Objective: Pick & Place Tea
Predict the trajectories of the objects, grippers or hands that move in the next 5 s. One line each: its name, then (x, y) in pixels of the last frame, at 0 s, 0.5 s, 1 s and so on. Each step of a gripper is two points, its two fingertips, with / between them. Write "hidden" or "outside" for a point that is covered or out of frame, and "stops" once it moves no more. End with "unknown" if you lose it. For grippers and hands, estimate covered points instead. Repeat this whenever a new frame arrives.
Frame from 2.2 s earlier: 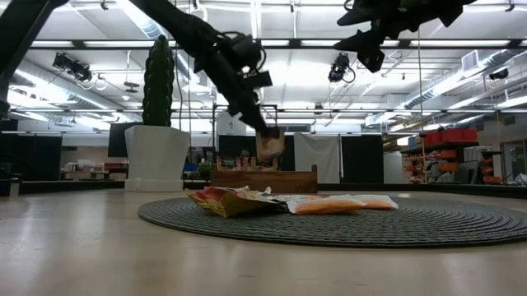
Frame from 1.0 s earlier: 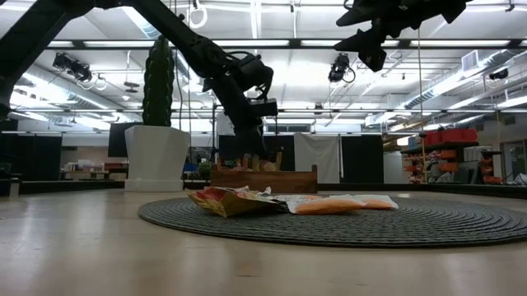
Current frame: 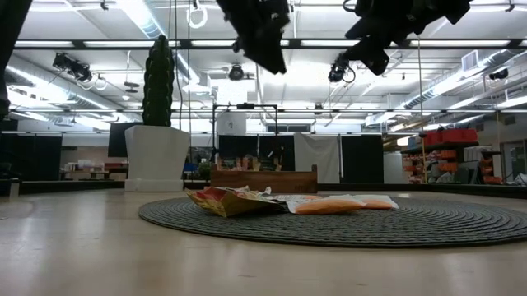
white and orange tea packet: (367, 202) (367, 202) (367, 202) (364, 203) (364, 201) (356, 168) (329, 129) (307, 132) (298, 156) (296, 170) (297, 172)
robot's left gripper: (278, 73)/(285, 72) (267, 56)/(279, 52) (268, 53)/(281, 48) (267, 54)/(280, 49) (267, 55)/(280, 49) (267, 55)/(279, 50) (266, 55)/(278, 50) (266, 55)/(278, 51) (264, 61)/(276, 58) (265, 62)/(276, 60) (264, 64)/(275, 62)
robot's right gripper: (346, 38)/(341, 58) (369, 86)/(362, 102) (366, 140)/(360, 150) (371, 196)/(365, 200) (372, 207)/(371, 208) (375, 165)/(375, 165) (339, 106)/(339, 106) (311, 118)/(311, 118) (305, 145)/(305, 145) (302, 157)/(302, 157) (303, 158)/(301, 156)

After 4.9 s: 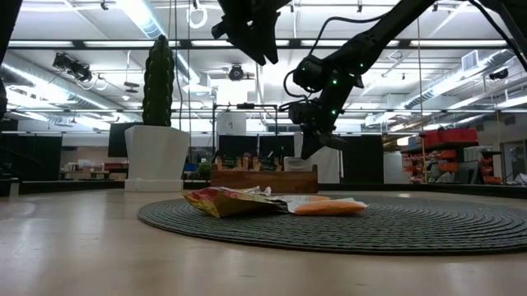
white and orange tea packet: (327, 206) (327, 206) (327, 206) (327, 206) (327, 206) (326, 205) (332, 204) (328, 164) (315, 115) (303, 131) (294, 146)
robot's left gripper: (264, 64)/(275, 62) (265, 64)/(276, 62) (263, 66)/(273, 65) (256, 73)/(266, 73) stops
robot's right gripper: (303, 158)/(303, 157) (302, 151)/(299, 144) (308, 91)/(309, 94) (334, 97)/(329, 102) (344, 138)/(335, 138) (349, 202)/(338, 196) (343, 208)/(340, 207) (341, 166)/(341, 166) (329, 104)/(329, 104) (322, 116)/(322, 116) (305, 138)/(305, 138)

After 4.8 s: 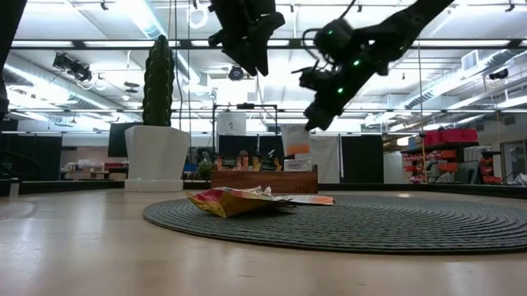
white and orange tea packet: (296, 141) (294, 153) (296, 161) (297, 166) (297, 169) stops
robot's right gripper: (307, 128)/(307, 128) (302, 142)/(302, 142) (306, 150)/(306, 150) (305, 154)/(305, 153) (305, 158)/(309, 155) (305, 133)/(309, 132) (302, 119)/(297, 121) (320, 162)/(315, 162) (318, 179)/(311, 177) (319, 189)/(312, 185) (320, 207)/(314, 204)

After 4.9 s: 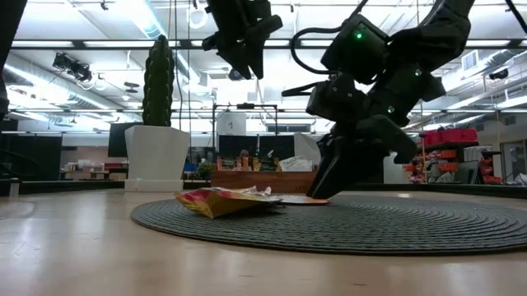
white and orange tea packet: (298, 200) (301, 195) (306, 102) (319, 68) (319, 43) (318, 37) (318, 36) (321, 33) stops
pinkish orange tea packet: (212, 196) (224, 195) (230, 194) stops
yellow and red tea packet: (226, 202) (237, 201) (245, 201) stops
round grey woven placemat: (339, 224) (345, 221) (349, 220) stops
robot's left gripper: (249, 79)/(261, 78) (249, 79)/(261, 78) (260, 76)/(272, 71) (303, 39)/(316, 24) (300, 42)/(312, 27) (308, 36)/(319, 20) (313, 28)/(313, 28) (314, 29)/(314, 29) (321, 16)/(321, 16) stops
robot's right gripper: (320, 206)/(313, 203) (318, 200)/(318, 200) (316, 108)/(316, 108) (325, 71)/(325, 71) (327, 47)/(327, 47) (325, 42)/(325, 42) (322, 39)/(322, 39) (336, 1)/(340, 14) outside/(334, 9) (331, 15)/(327, 28) (329, 26)/(329, 26)

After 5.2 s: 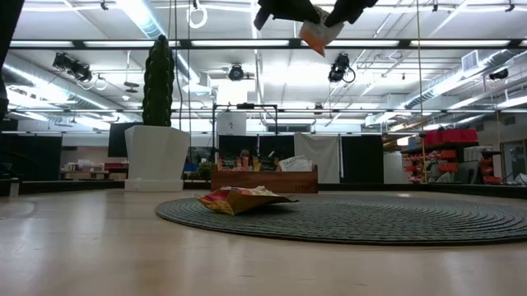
white and orange tea packet: (321, 32) (312, 62) (296, 141) (301, 158) (299, 160) (298, 168) stops
robot's left gripper: (318, 19)/(319, 19) (284, 21)/(284, 20) (274, 16)/(274, 16) (273, 18)/(273, 17) (271, 21)/(272, 20) (271, 21)/(272, 20) (271, 21)/(272, 21) (262, 32)/(262, 31) (263, 44)/(267, 35) (241, 129)/(251, 120) (211, 188)/(220, 192)
robot's right gripper: (328, 28)/(328, 28) (320, 52)/(320, 52) (301, 130)/(301, 130) (304, 150)/(304, 150) (301, 152)/(301, 152) (303, 161)/(303, 161) (302, 154)/(303, 152) (304, 77)/(306, 83) (335, 81)/(335, 87) (353, 91)/(352, 98) (361, 88)/(359, 95)

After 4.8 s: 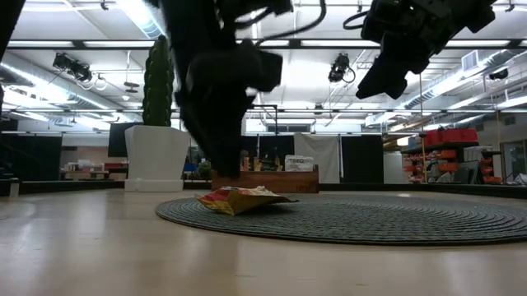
pinkish orange tea packet: (230, 194) (233, 195) (239, 195) (247, 174) (258, 142) (278, 74) (289, 53) stops
yellow and red tea packet: (245, 201) (251, 201) stops
robot's left gripper: (224, 172)/(234, 173) (221, 190)/(230, 193) (220, 208)/(230, 209) (223, 207)/(225, 207) (241, 144)/(243, 143) (273, 79)/(275, 78) (284, 62)/(287, 60) (284, 64)/(286, 62) (284, 66)/(287, 64) (288, 63)/(291, 62) (287, 59)/(294, 56)
robot's right gripper: (359, 89)/(357, 96) (363, 87)/(360, 94) (358, 88)/(357, 95) (358, 87)/(356, 94) (351, 83)/(350, 90) (325, 44)/(326, 56) (306, 36)/(311, 61) (296, 50)/(301, 69) (294, 54)/(297, 66) (296, 60)/(296, 60) (296, 57)/(296, 58)

